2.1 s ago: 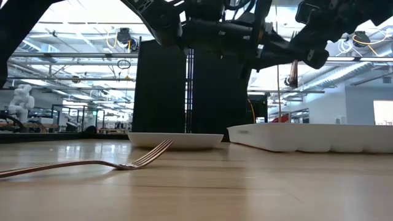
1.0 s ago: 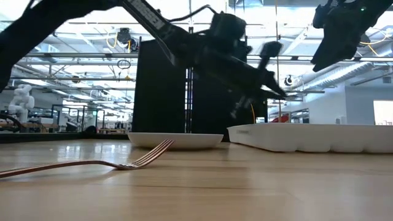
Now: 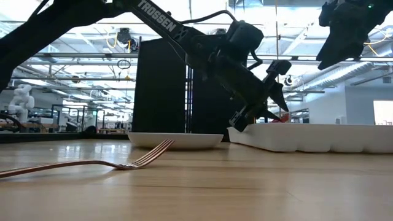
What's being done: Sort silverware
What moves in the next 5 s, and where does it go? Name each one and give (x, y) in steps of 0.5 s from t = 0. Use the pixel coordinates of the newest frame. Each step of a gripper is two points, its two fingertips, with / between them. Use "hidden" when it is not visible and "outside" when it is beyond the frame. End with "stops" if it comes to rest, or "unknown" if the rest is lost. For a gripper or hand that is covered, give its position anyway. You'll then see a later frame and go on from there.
robot's left gripper: (281, 118)/(287, 110) (281, 103)/(290, 95) (285, 97)/(295, 96) (300, 116)/(310, 118) (293, 136)/(303, 139) (297, 135)/(298, 135) (279, 107)/(279, 107) (295, 100)/(297, 98) (295, 130)/(311, 129) (296, 142)/(312, 144) (305, 139)/(306, 139)
robot's right gripper: (317, 62)/(319, 70) (329, 66)/(331, 74) (333, 55)/(335, 66) (332, 54)/(335, 66) (331, 54)/(335, 66) (331, 54)/(335, 66) (328, 51)/(332, 63) (333, 54)/(334, 65) (331, 54)/(334, 65) (328, 51)/(332, 64) (327, 50)/(331, 63)

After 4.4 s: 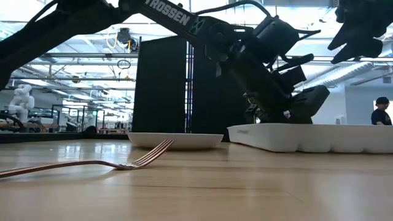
robot's left gripper: (295, 142)/(312, 143) (305, 141)/(306, 141) (299, 114)/(299, 114) (288, 103)/(288, 103) (290, 113)/(293, 109) (294, 121)/(303, 110) (291, 98)/(302, 87) (204, 32)/(212, 29) (131, 80)/(134, 75) (84, 137)/(75, 140) (76, 173)/(63, 186)
robot's right gripper: (328, 52)/(332, 64) (327, 50)/(331, 63) (325, 48)/(328, 61) (334, 51)/(333, 62) (333, 50)/(332, 62) (342, 45)/(341, 62) (365, 53)/(365, 71) (343, 32)/(342, 57) (331, 35)/(328, 65) (332, 33)/(332, 62) (336, 29)/(338, 59)

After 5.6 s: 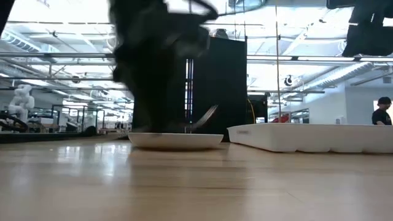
copper fork: (158, 127) (270, 82) (286, 104) hidden hidden hidden hidden hidden hidden hidden hidden
robot's left gripper: (150, 135)/(150, 135) (270, 82)/(270, 82) (283, 102)/(283, 102) (278, 121)/(282, 117) (281, 95)/(287, 88) (348, 53)/(361, 41) outside outside outside outside outside
robot's right gripper: (349, 26)/(345, 56) (356, 48)/(349, 65) (360, 48)/(355, 65) (372, 50)/(365, 68) (378, 49)/(370, 67) outside/(387, 67) outside stops

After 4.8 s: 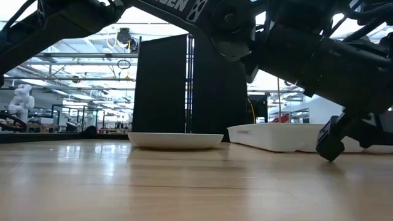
metal utensil: hidden hidden hidden hidden hidden hidden hidden hidden (359, 75) (309, 76) (291, 99)
robot's left gripper: outside outside outside outside outside outside (330, 27)/(330, 27) (339, 4)/(339, 4) outside outside (220, 23)/(220, 23)
robot's right gripper: outside outside/(392, 68) outside/(392, 68) outside/(384, 67) outside outside outside outside (359, 77)/(359, 77) (309, 81)/(309, 81) (280, 94)/(280, 94)

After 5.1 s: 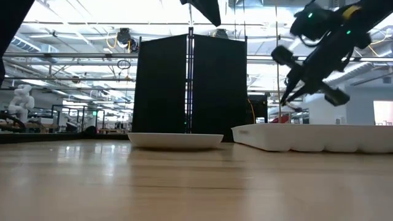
silver fork: hidden hidden hidden hidden hidden hidden hidden hidden (352, 117) (302, 109) (287, 117)
robot's left gripper: (217, 25)/(217, 25) (192, 23)/(192, 23) (165, 41)/(165, 41) (180, 15)/(180, 15) (199, 0)/(199, 0) (198, 14)/(198, 14) (198, 18)/(198, 18) (196, 25)/(196, 25) (189, 58)/(189, 58) (184, 67)/(184, 67) (182, 67)/(182, 67)
robot's right gripper: (281, 104)/(281, 104) (275, 130)/(275, 130) (276, 132)/(271, 129) (263, 76)/(259, 70) (310, 18)/(304, 34) outside outside outside outside (292, 107)/(292, 107) (280, 118)/(280, 118)

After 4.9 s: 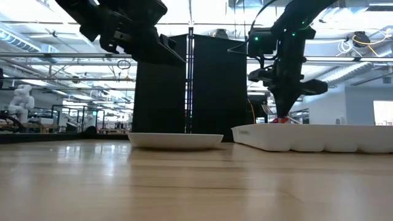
robot's left gripper: (183, 66)/(183, 66) (180, 69)/(180, 69) (187, 52)/(187, 52) (158, 6)/(158, 6) (119, 23)/(119, 23) (122, 36)/(122, 36) (119, 33)/(119, 33) (120, 67)/(120, 67) stops
robot's right gripper: (283, 117)/(283, 117) (280, 122)/(283, 122) (268, 103)/(274, 105) (261, 19)/(261, 24) (283, 45)/(283, 47) (302, 66)/(302, 67) (318, 64)/(317, 65) stops

